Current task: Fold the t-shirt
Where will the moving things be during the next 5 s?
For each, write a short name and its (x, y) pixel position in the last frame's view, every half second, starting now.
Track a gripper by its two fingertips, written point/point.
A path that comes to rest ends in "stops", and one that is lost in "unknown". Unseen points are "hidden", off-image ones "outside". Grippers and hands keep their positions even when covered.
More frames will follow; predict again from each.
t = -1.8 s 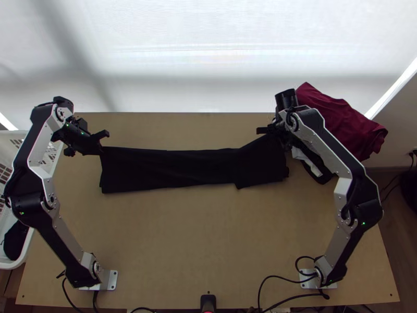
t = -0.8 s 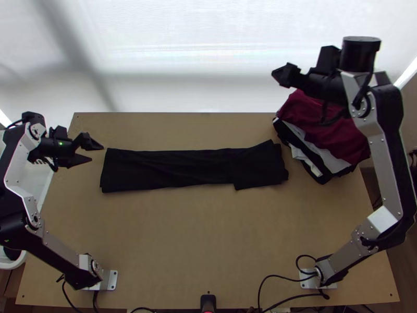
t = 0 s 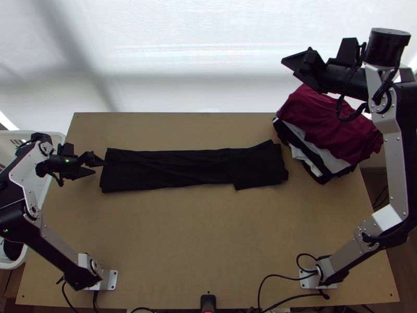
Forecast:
black t-shirt: (195, 168) (195, 168) (195, 168) (156, 170) (159, 169) (175, 166) (192, 164) (193, 169) stops
robot's left gripper: (101, 167)/(101, 167) (110, 169)/(110, 169) (120, 172)/(120, 172) (67, 168)/(67, 168) (114, 141)/(114, 141) (166, 141)/(166, 141) (200, 144)/(200, 144) (217, 143)/(217, 143) (186, 110)/(186, 110) (166, 96)/(166, 96) (155, 91)/(155, 91)
robot's right gripper: (286, 64)/(286, 64) (287, 62)/(287, 62) (287, 60)/(287, 60) (291, 58)/(291, 58) (294, 57)/(294, 57) (298, 60)/(298, 60) (297, 62)/(297, 62) (282, 75)/(282, 75) (243, 135)/(243, 135) (238, 159)/(238, 159) (234, 165)/(234, 165)

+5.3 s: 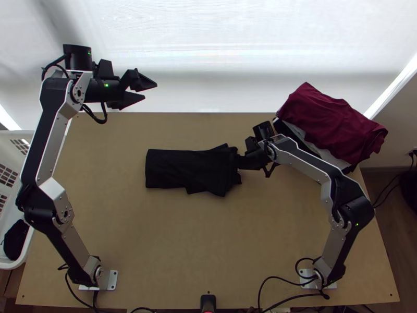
black t-shirt: (194, 170) (194, 170) (192, 170) (194, 168) (234, 113) (275, 85) (314, 66) (317, 85) (328, 98) (338, 109) (343, 115)
robot's left gripper: (152, 90)/(152, 90) (152, 90)/(152, 90) (151, 90)/(151, 90) (146, 88)/(146, 88) (146, 88)/(146, 88) (144, 87)/(144, 87) (144, 86)/(144, 86) (143, 85)/(143, 85) (143, 84)/(143, 84) stops
robot's right gripper: (231, 165)/(231, 165) (228, 162)/(228, 162) (214, 164)/(214, 164) (214, 160)/(214, 160) (231, 95)/(231, 95) (291, 33)/(291, 33) (327, 39)/(327, 39) (344, 64)/(344, 64) (367, 79)/(367, 79) (380, 98)/(380, 98) outside

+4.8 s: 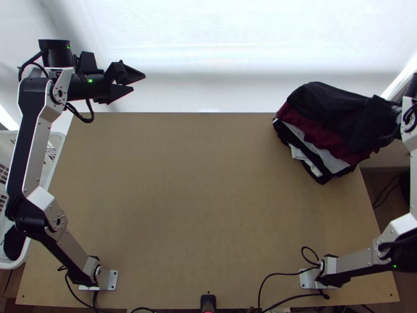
robot's left gripper: (140, 82)/(140, 82) (140, 82)/(140, 82) (138, 81)/(138, 81) (137, 81)/(137, 81) (136, 81)/(136, 81) (133, 79)/(133, 79) (128, 78)/(128, 78) (102, 70)/(102, 70) (34, 52)/(34, 52) (20, 100)/(20, 100) (53, 160)/(53, 160)
robot's right gripper: (393, 110)/(393, 110) outside (375, 102)/(375, 102) (371, 111)/(371, 111) (392, 111)/(392, 111) (391, 107)/(391, 107) (349, 86)/(349, 86) (349, 79)/(349, 79) outside (397, 98)/(397, 98) (339, 157)/(339, 157)

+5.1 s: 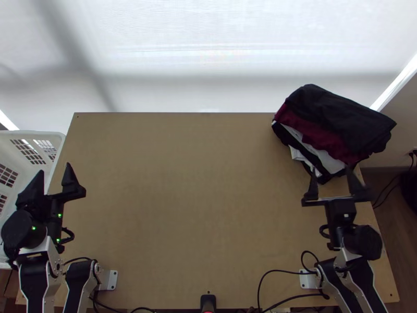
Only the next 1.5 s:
robot's left gripper: (57, 165)/(57, 165) (73, 182)/(73, 182) (80, 190)/(80, 190) unknown
robot's right gripper: (330, 164)/(330, 164) (314, 187)/(314, 187) (318, 186)/(318, 186) unknown

